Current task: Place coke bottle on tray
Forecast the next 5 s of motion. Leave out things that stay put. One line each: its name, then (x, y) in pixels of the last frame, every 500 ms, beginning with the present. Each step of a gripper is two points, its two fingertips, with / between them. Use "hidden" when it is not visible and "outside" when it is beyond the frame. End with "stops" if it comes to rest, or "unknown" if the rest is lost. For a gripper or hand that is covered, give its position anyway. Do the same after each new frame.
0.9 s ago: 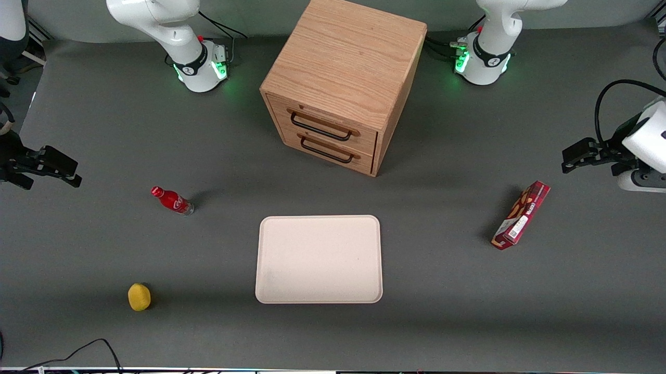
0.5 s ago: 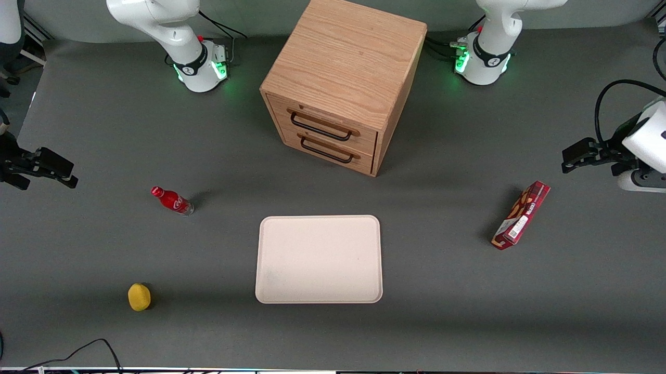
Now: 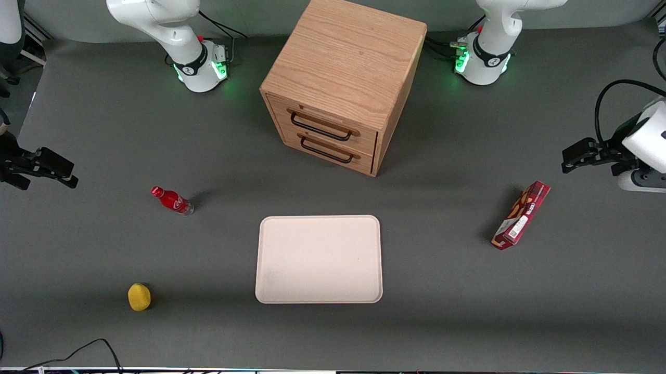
red coke bottle: (174, 202) (174, 202) (174, 202) (174, 202) (174, 202) (174, 202) (174, 202) (174, 202) (174, 202) (181, 208) (206, 230)
gripper: (31, 186)/(75, 185) (32, 186)/(76, 185) (33, 187)/(77, 185) (56, 194)/(97, 193) (92, 213)/(126, 212) (128, 203)/(158, 201) (141, 198)/(168, 196) (149, 198)/(171, 196) (155, 197)/(165, 197) (157, 201)/(167, 200) (178, 217)/(189, 217)

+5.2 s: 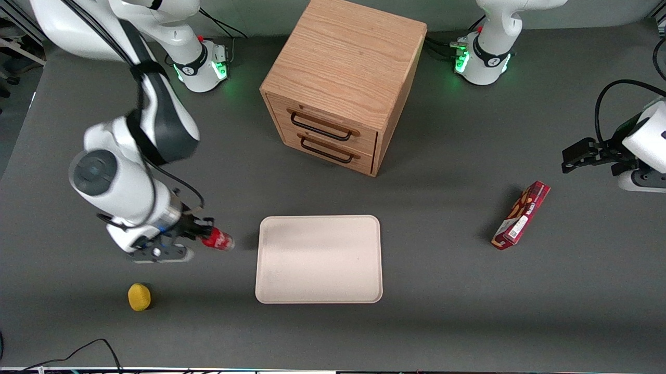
red coke bottle: (216, 239) (251, 262) (265, 273) stops
gripper: (197, 237)/(209, 237) (236, 259)/(248, 259) (249, 270)/(260, 271) (250, 272)/(267, 273) (239, 270)/(272, 272) (195, 242)/(234, 246) (139, 218)/(180, 222) (81, 217)/(122, 220) (37, 197)/(79, 198) (27, 180)/(72, 180) (30, 175)/(74, 175)

